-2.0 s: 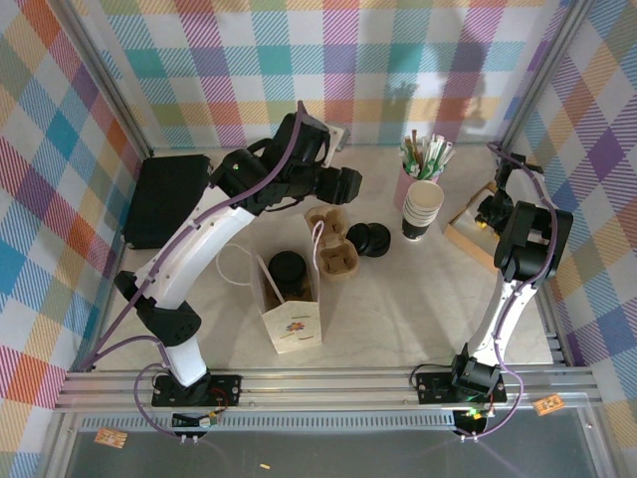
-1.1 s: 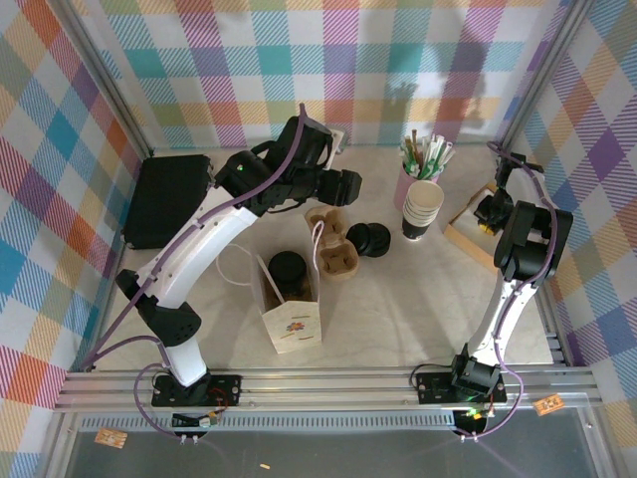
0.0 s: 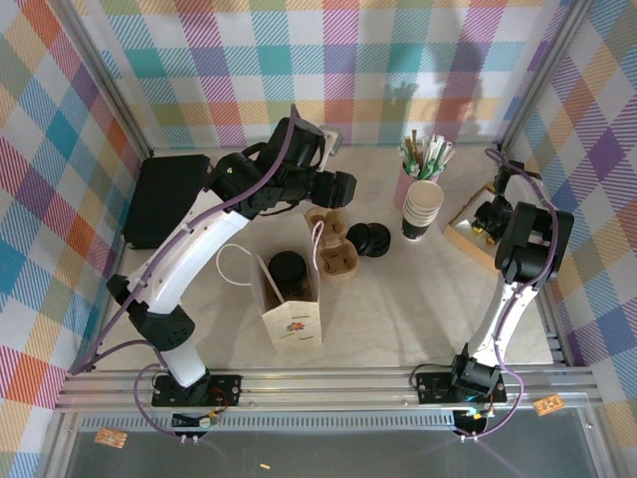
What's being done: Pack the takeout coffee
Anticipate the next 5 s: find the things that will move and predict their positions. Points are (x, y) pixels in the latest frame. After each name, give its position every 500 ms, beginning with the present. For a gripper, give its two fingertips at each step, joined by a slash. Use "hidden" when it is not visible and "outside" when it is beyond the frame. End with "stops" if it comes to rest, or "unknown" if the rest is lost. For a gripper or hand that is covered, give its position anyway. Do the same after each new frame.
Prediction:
white paper napkin: (495, 229) (495, 231) (495, 230) (495, 229) (497, 222) (499, 190) (424, 172) (323, 185) (311, 195) (303, 202) (307, 201)
robot's left gripper: (320, 177)/(348, 186) (316, 180)/(344, 189) (311, 183)/(339, 192) (311, 182)/(339, 192) (310, 181)/(338, 190) (303, 178)/(332, 185) (281, 166)/(312, 173) (270, 151)/(301, 187) (262, 179)/(280, 231) (264, 180)/(280, 233) (285, 189)/(295, 235)
robot's right gripper: (481, 235)/(489, 242) (483, 238)/(488, 241) (483, 238)/(490, 242) (485, 235)/(491, 239) (496, 226)/(496, 227) (499, 201)/(499, 202) (434, 156)/(435, 156) (342, 194)/(342, 194) (335, 206)/(335, 205) stops

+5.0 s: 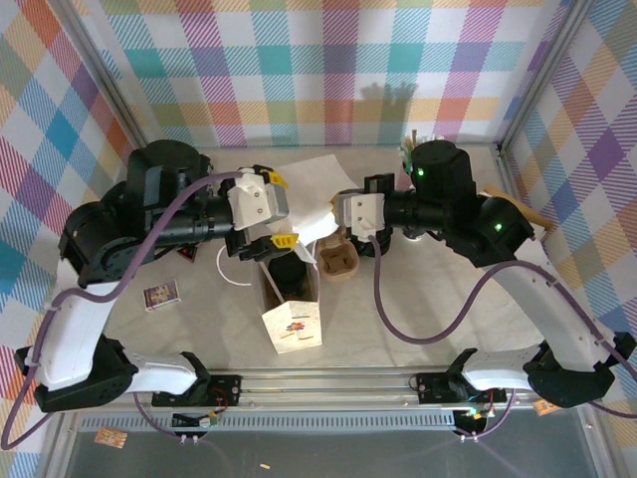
white paper napkin: (307, 201) (302, 210) (299, 211) (273, 215) (276, 224) (280, 232) (280, 242) (275, 255) (271, 268) (274, 277) (282, 278)
robot's left gripper: (285, 190)/(296, 235) (269, 203)/(280, 240) (265, 220)/(265, 221) (232, 212)/(232, 212) (227, 223)/(227, 224) (228, 225)/(228, 225) (213, 178)/(240, 232) (165, 147)/(217, 191) (149, 144)/(206, 183) (176, 145)/(228, 185) (182, 150)/(232, 190)
robot's right gripper: (332, 206)/(332, 206) (331, 209)/(331, 208) (328, 206)/(328, 205) (309, 239)/(305, 204) (265, 260)/(257, 213) (246, 235)/(248, 215) (265, 249)/(265, 248) (241, 233)/(241, 231) (264, 271)/(265, 270) (280, 281)/(281, 275) (285, 287)/(287, 278)

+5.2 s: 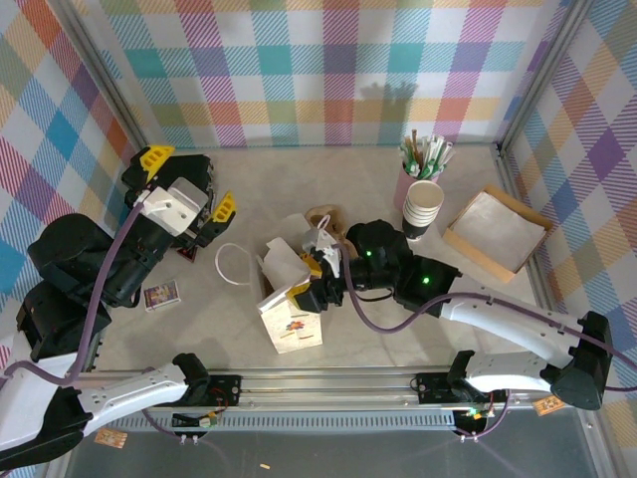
white paper napkin: (285, 275) (287, 277) (290, 281) (296, 288) (301, 290) stops
robot's left gripper: (180, 150)/(231, 190) (195, 155)/(243, 196) (204, 160)/(249, 201) (204, 161)/(249, 201) (213, 161)/(257, 200) (234, 146)/(279, 180) (308, 157)/(344, 179) (307, 167)/(343, 187) (304, 175)/(340, 194) (302, 177)/(339, 197) (295, 178)/(332, 198)
robot's right gripper: (287, 294)/(292, 271) (294, 282)/(295, 279) (295, 288)/(297, 268) (309, 291)/(308, 284) (303, 294)/(303, 278) (338, 189)/(354, 171) (473, 189)/(498, 197) (484, 221)/(508, 233) (487, 224)/(507, 236) (487, 231)/(496, 237) (488, 234)/(495, 238)

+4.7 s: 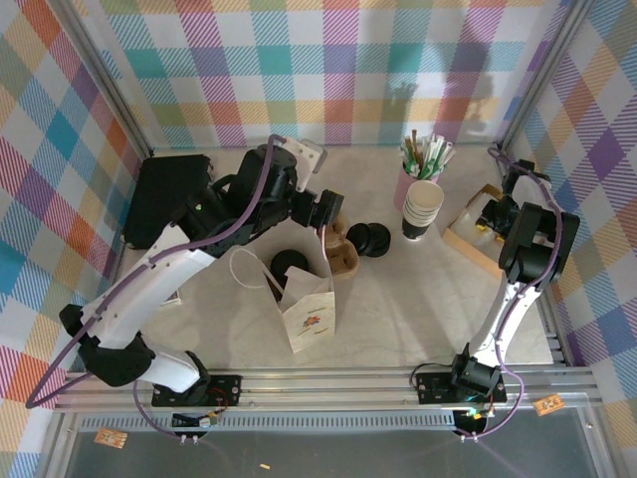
white paper napkin: (498, 232) (498, 232) (498, 232) (498, 232) (498, 232) (498, 232) (498, 231) (499, 215) (500, 170) (417, 132) (307, 166)
robot's left gripper: (299, 176)/(335, 196) (295, 178)/(332, 198) (293, 180)/(330, 200) (295, 179)/(331, 200) (298, 184)/(333, 206) (294, 183)/(330, 205) (293, 183)/(329, 205) (293, 181)/(329, 204) (300, 171)/(336, 191) (281, 147)/(317, 157) (225, 148)/(259, 154)
robot's right gripper: (484, 230)/(498, 239) (486, 234)/(497, 241) (487, 232)/(500, 239) (494, 231)/(501, 235) (490, 223)/(508, 233) (486, 236)/(494, 240) (491, 236)/(492, 236) (503, 204)/(504, 205) (497, 167)/(497, 168) (421, 138)/(421, 137) (327, 188)/(327, 187)

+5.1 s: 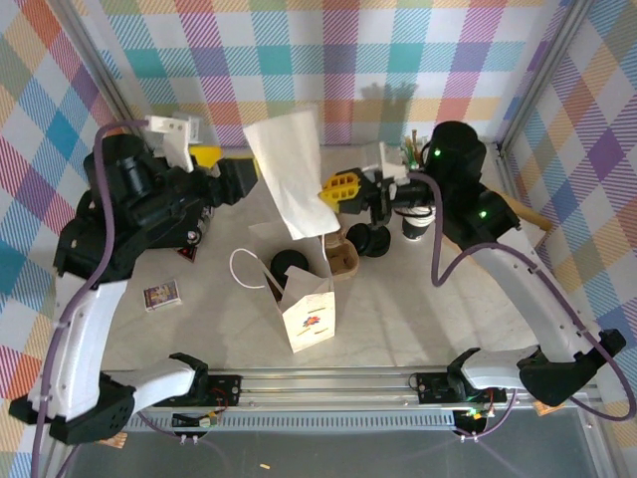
white paper napkin: (292, 172) (279, 223) (282, 241) (282, 250) (279, 267) (272, 279) (269, 281) (274, 280) (280, 279) (285, 279) (289, 286)
robot's left gripper: (220, 151)/(254, 159) (171, 190)/(214, 196) (154, 184)/(200, 188) (160, 183)/(205, 186) (167, 183)/(211, 186) (165, 184)/(209, 187) (168, 191)/(210, 193) (171, 190)/(212, 191) (177, 189)/(218, 190) (176, 190)/(216, 190) (179, 195)/(219, 196)
robot's right gripper: (322, 194)/(322, 193) (298, 260)/(297, 260) (304, 271)/(304, 270) (300, 268)/(299, 267) (318, 293)/(317, 293) (312, 293)/(301, 265) (282, 298)/(278, 287) (280, 276)/(280, 275) (296, 292)/(293, 267) (283, 288)/(280, 265) (297, 291)/(296, 290)

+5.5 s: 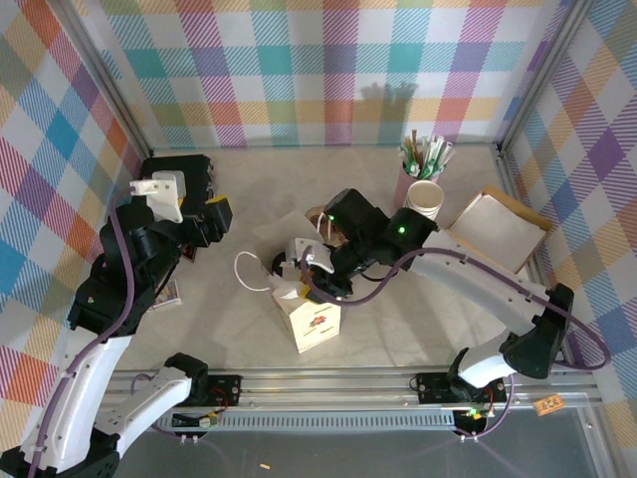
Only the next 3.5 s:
robot's left gripper: (182, 196)/(221, 197) (179, 198)/(220, 201) (177, 208)/(218, 211) (157, 219)/(199, 211) (169, 241)/(205, 232) (180, 228)/(215, 223) (189, 228)/(223, 226) (202, 250)/(235, 246)
robot's right gripper: (303, 298)/(302, 291) (294, 286)/(293, 284) (303, 294)/(303, 293) (342, 226)/(354, 206) (430, 250)/(449, 249) (419, 238)/(438, 233) (416, 238)/(439, 234) (421, 232)/(452, 230)

